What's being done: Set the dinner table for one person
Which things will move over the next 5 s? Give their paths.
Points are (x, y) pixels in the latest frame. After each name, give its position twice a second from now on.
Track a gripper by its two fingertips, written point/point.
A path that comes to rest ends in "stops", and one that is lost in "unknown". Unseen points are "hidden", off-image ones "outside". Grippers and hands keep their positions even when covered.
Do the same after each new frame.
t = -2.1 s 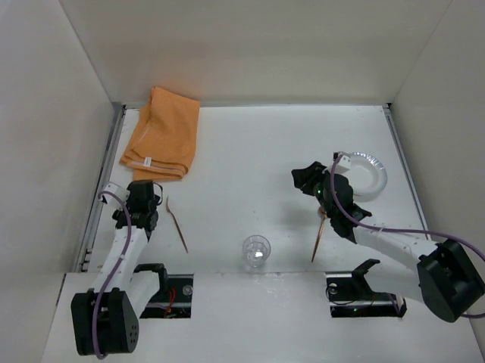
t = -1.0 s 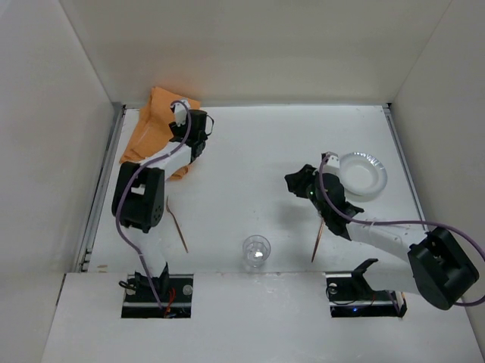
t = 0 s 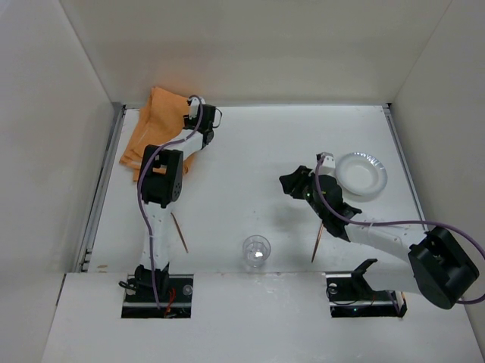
orange cloth placemat: (163, 136) (185, 137) (200, 138) (210, 139) (217, 140) (217, 140) (217, 140) (218, 140) (231, 143) (244, 146) (249, 147)
left gripper: (193, 116)/(196, 117) (216, 117)/(218, 118) (211, 128)/(216, 132) (192, 145)/(200, 151) (179, 152)/(190, 160) (177, 145)/(190, 153) (180, 145)/(190, 152) (189, 151)/(193, 154) (212, 139)/(223, 146) (236, 128)/(253, 139) (226, 133)/(243, 148)
right gripper: (280, 178)/(302, 166) (281, 178)/(302, 165) (280, 178)/(301, 165) (278, 179)/(298, 166) (275, 180)/(295, 166) (273, 181)/(292, 166) (271, 181)/(291, 167) (269, 182)/(289, 167) (283, 178)/(304, 166) (297, 174)/(320, 165) (303, 175)/(326, 165)

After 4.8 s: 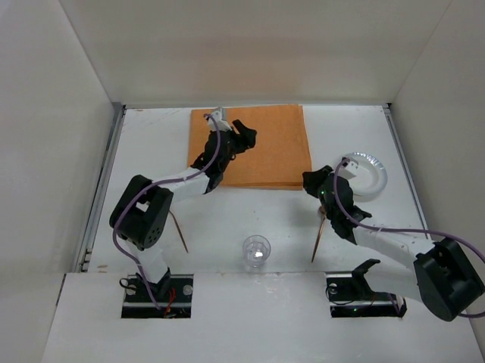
orange cloth placemat: (249, 147) (249, 147) (249, 147) (249, 147) (249, 147) (249, 147) (248, 156) (246, 170) (248, 174) stops
left gripper: (236, 120)/(256, 132) (212, 150)/(224, 170) (195, 162)/(209, 177) (196, 169)/(208, 182) (196, 176)/(206, 186) (199, 181)/(204, 186) (198, 192)/(202, 196) (195, 208)/(199, 211) (182, 196)/(199, 212) (190, 181)/(209, 201) (197, 177)/(217, 187)
right gripper: (304, 174)/(327, 166) (302, 176)/(324, 164) (301, 176)/(322, 163) (294, 178)/(314, 162) (289, 182)/(308, 165) (292, 183)/(300, 177) (294, 192)/(298, 189) (294, 208)/(298, 204) (296, 212)/(315, 198) (319, 187)/(344, 174) (357, 188)/(372, 182)

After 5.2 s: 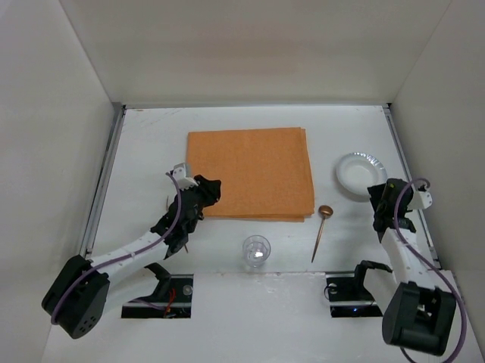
white plate: (361, 174) (363, 172) (364, 170) (338, 166) (277, 165) (246, 164) stops
clear drinking glass: (256, 250) (256, 250) (256, 250) (256, 250) (256, 250) (256, 250) (256, 250) (256, 250) (256, 250) (256, 250) (258, 219)
left gripper: (199, 176)/(220, 183) (196, 176)/(217, 182) (195, 175)/(215, 181) (193, 175)/(213, 181) (191, 176)/(211, 181) stops
right gripper: (369, 189)/(381, 185) (371, 188)/(379, 183) (374, 185)/(377, 181) (350, 178)/(351, 174) (293, 170)/(294, 166) (264, 169)/(266, 164) (266, 185)/(272, 175) (269, 201)/(278, 185) (265, 235)/(264, 214) (266, 243)/(260, 228) (270, 215)/(268, 211)

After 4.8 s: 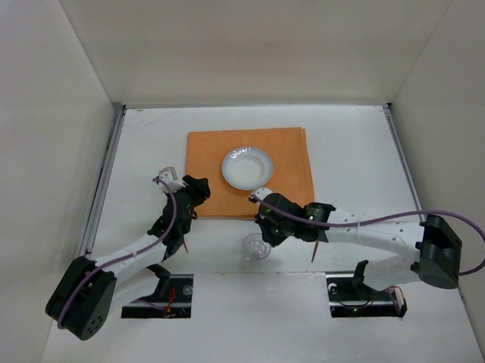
clear drinking glass: (256, 247) (261, 167) (292, 142) stops
copper spoon: (321, 231) (321, 231) (321, 231) (321, 231) (321, 231) (321, 231) (321, 231) (320, 231) (319, 230) (311, 217) (293, 190)
right gripper: (267, 243)/(264, 238) (277, 167)/(277, 162) (302, 148)/(304, 143) (299, 143)/(301, 138) (296, 140)/(300, 131) (313, 162)/(322, 148) (315, 214)/(313, 193) (315, 227)/(316, 212) (317, 224)/(321, 219) (310, 212)/(314, 211) (290, 186)/(295, 185)

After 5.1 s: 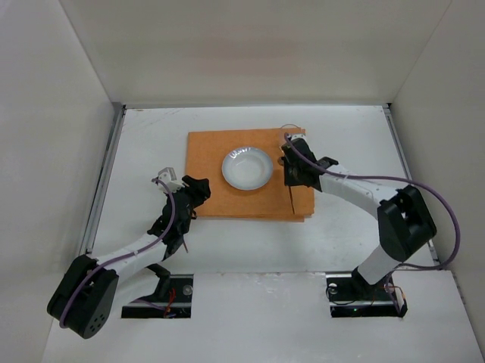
copper fork: (177, 225) (177, 225) (177, 225) (177, 225) (177, 225) (177, 225) (177, 225) (177, 224) (179, 220) (186, 204) (207, 181)
left gripper: (187, 176)/(208, 181) (187, 176)/(208, 181) (188, 177)/(208, 181) (186, 179)/(205, 184) (182, 187)/(198, 193) (178, 200)/(192, 205) (175, 222)/(185, 220) (176, 223)/(182, 221) (178, 219)/(182, 218) (184, 203)/(188, 202) (205, 177)/(209, 178)
right gripper: (286, 180)/(290, 179) (288, 180)/(293, 179) (288, 179)/(294, 175) (289, 176)/(297, 161) (286, 176)/(300, 162) (284, 177)/(301, 162) (282, 179)/(299, 164) (281, 180)/(299, 165) (283, 179)/(301, 164) (285, 177)/(303, 162) (291, 175)/(309, 162)

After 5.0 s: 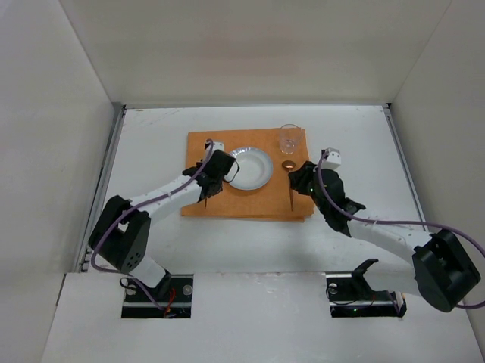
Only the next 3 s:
left gripper: (205, 177)/(209, 178) (204, 177)/(208, 178) (204, 177)/(208, 178) (200, 172)/(211, 174) (185, 158)/(203, 163) (153, 169)/(169, 174) (141, 181)/(157, 183)
right gripper: (289, 175)/(308, 162) (303, 175)/(320, 162) (301, 175)/(318, 163) (299, 176)/(317, 163) (301, 176)/(319, 163) (309, 174)/(329, 164) (310, 173)/(331, 162)

